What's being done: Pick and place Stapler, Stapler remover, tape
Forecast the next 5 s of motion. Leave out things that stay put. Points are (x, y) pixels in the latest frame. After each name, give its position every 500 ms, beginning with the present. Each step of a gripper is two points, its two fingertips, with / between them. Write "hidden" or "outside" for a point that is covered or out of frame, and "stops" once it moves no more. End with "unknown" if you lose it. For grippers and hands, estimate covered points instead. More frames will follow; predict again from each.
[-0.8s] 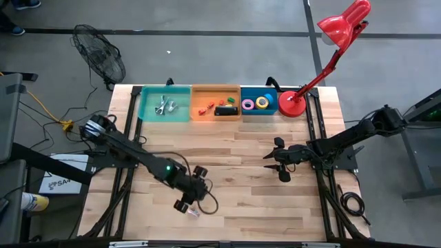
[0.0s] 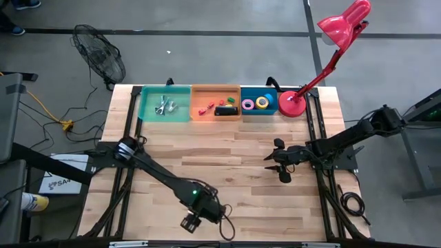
robot's left gripper: (207, 207)/(200, 219) (202, 206)/(192, 217) (201, 203)/(191, 214) (197, 206)/(191, 211) (197, 189)/(195, 192) (195, 146)/(195, 149) (171, 110)/(173, 113) (167, 102)/(170, 104) (180, 102)/(183, 104) (179, 107)/(184, 111) (187, 115)/(190, 122)
robot's right gripper: (264, 168)/(263, 161) (266, 171)/(265, 164) (267, 174)/(266, 167) (267, 174)/(266, 167) (267, 174)/(266, 167) (267, 174)/(266, 167) (268, 175)/(267, 168) (267, 174)/(266, 167) (267, 173)/(266, 166) (262, 165)/(263, 158) (264, 158)/(265, 151)

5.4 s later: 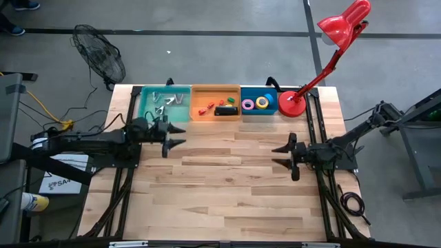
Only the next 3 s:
robot's left gripper: (186, 131)/(187, 139) (182, 151)/(180, 160) (170, 158)/(167, 169) (167, 169)/(162, 179) (163, 176)/(157, 186) (168, 172)/(161, 182) (171, 169)/(165, 178)
robot's right gripper: (271, 158)/(271, 150) (275, 163)/(274, 154) (283, 162)/(280, 153) (283, 157)/(281, 149) (282, 157)/(279, 149) (278, 152)/(277, 144) (278, 152)/(277, 144)

